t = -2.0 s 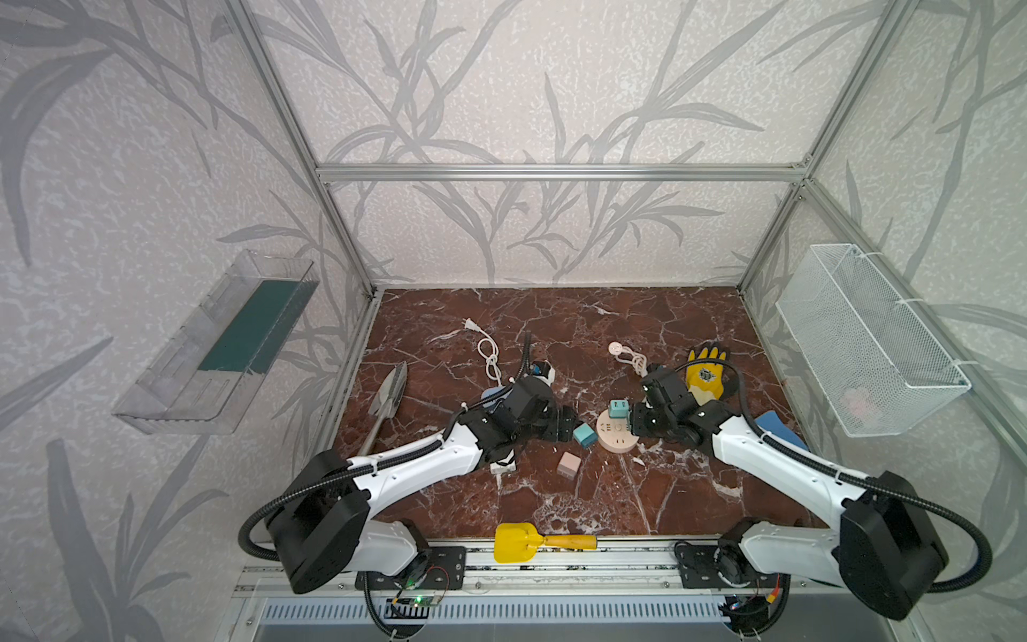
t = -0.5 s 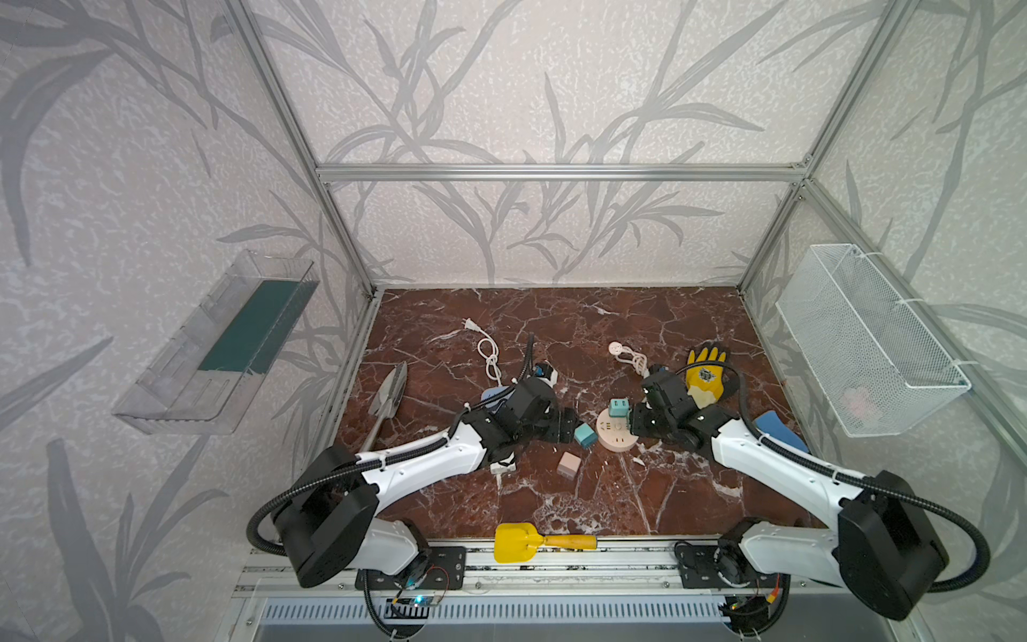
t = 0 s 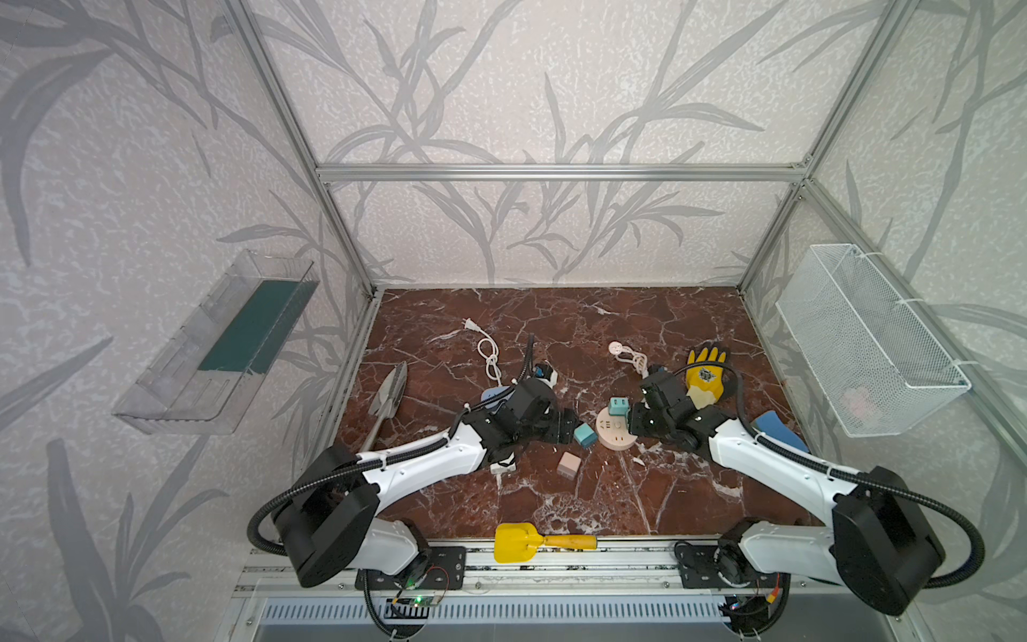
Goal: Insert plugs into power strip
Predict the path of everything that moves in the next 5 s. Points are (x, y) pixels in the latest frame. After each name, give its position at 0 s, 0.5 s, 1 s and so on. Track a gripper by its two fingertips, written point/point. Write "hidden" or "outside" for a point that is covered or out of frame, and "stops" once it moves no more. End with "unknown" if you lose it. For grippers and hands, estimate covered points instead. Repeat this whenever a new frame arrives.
round pink power strip: (618, 430) (619, 432) (619, 433) (618, 432) (617, 428) (616, 427) (607, 420) (600, 415) (615, 422) (622, 427) (625, 431)
robot's right gripper: (630, 416)/(641, 417) (630, 420)/(641, 420) (629, 422)/(640, 422) (627, 423)/(639, 424) (625, 420)/(636, 421) (622, 421)/(633, 422) (614, 419)/(625, 419) (605, 413)/(616, 413) (623, 418)/(634, 418) (633, 424)/(644, 424) (633, 430)/(662, 430)

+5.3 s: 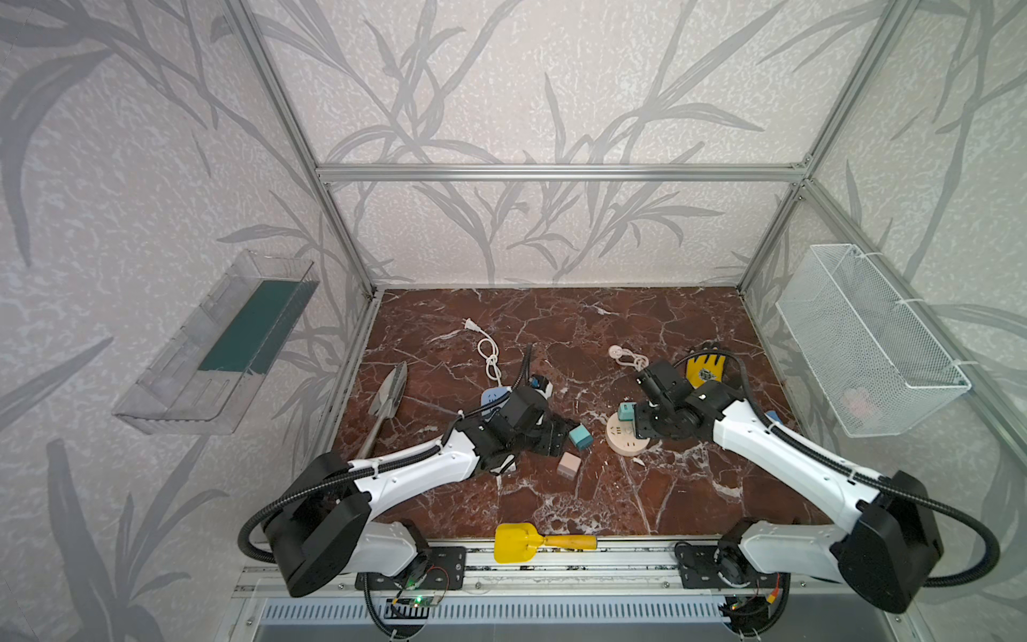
robot's left gripper: (536, 424)/(566, 432) (540, 442)/(568, 451) (546, 458)/(570, 470) (554, 459)/(578, 472) (561, 460)/(581, 472) (561, 463)/(580, 474) (565, 464)/(579, 473) (563, 453)/(577, 463) (564, 447)/(577, 459) (567, 448)/(580, 461) (577, 456)/(588, 470)
robot's right gripper: (637, 424)/(660, 424) (627, 436)/(643, 437) (621, 439)/(635, 439) (616, 439)/(630, 440) (615, 440)/(629, 441) (615, 441)/(628, 442) (612, 442)/(625, 443) (594, 451)/(607, 453) (578, 456)/(591, 461) stops

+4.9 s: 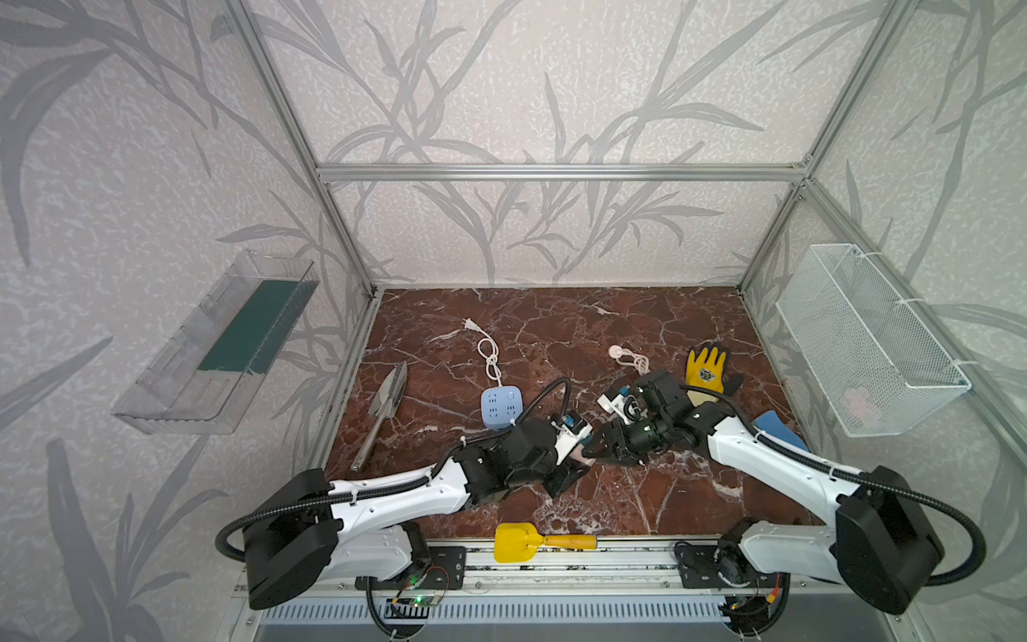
pink plug: (581, 456) (584, 456) (584, 456) (585, 450) (593, 437) (605, 430) hidden hidden hidden hidden hidden
robot's left gripper: (577, 456)/(588, 470) (578, 456)/(589, 470) (580, 455)/(591, 469) (574, 447)/(592, 467) (528, 413)/(567, 426) (519, 408)/(556, 415) stops
robot's right gripper: (583, 454)/(594, 460) (581, 453)/(589, 458) (581, 454)/(588, 459) (581, 455)/(587, 458) (589, 445)/(596, 448) (601, 429)/(610, 431) (613, 425)/(623, 426) stops

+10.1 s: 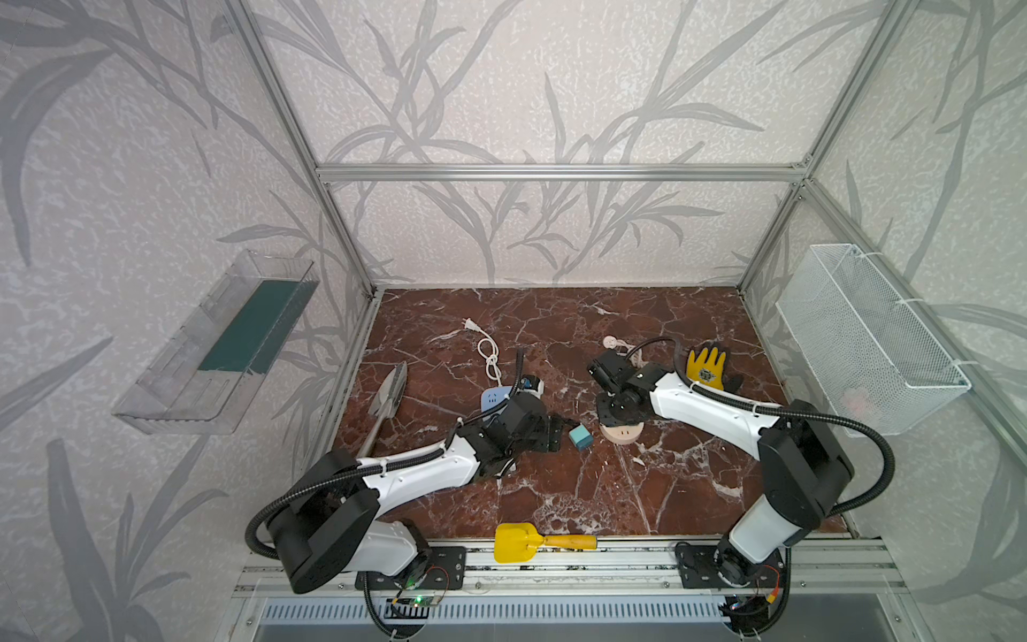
robot's left gripper: (529, 419)/(562, 424) (529, 420)/(562, 425) (531, 420)/(563, 426) (531, 422)/(563, 427) (532, 423)/(564, 429) (539, 429)/(567, 434) (558, 432)/(584, 436) (564, 439)/(591, 443) (568, 442)/(592, 447) (559, 440)/(578, 444) (550, 427)/(574, 435)

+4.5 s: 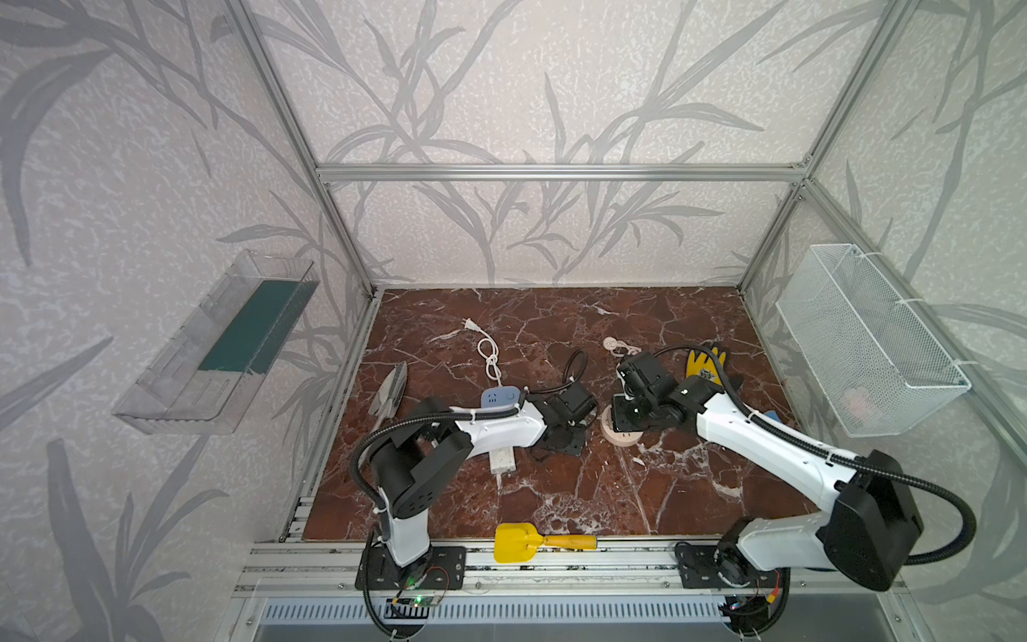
robot's left gripper: (559, 440)/(578, 444) (550, 427)/(574, 435) (564, 424)/(586, 432) (564, 430)/(583, 438) (565, 432)/(583, 439) (567, 430)/(585, 437) (569, 429)/(583, 435) (555, 406)/(570, 409) (561, 384)/(566, 376) (574, 369)/(573, 359) (573, 386)/(573, 377)
robot's right gripper: (616, 418)/(619, 418) (615, 417)/(618, 417) (615, 416)/(618, 416) (615, 416)/(618, 416) (616, 416)/(619, 416) (617, 417)/(620, 417) (615, 419)/(618, 419) (603, 416)/(613, 416) (588, 391)/(595, 400) (588, 363)/(587, 378) (586, 356)/(583, 373)

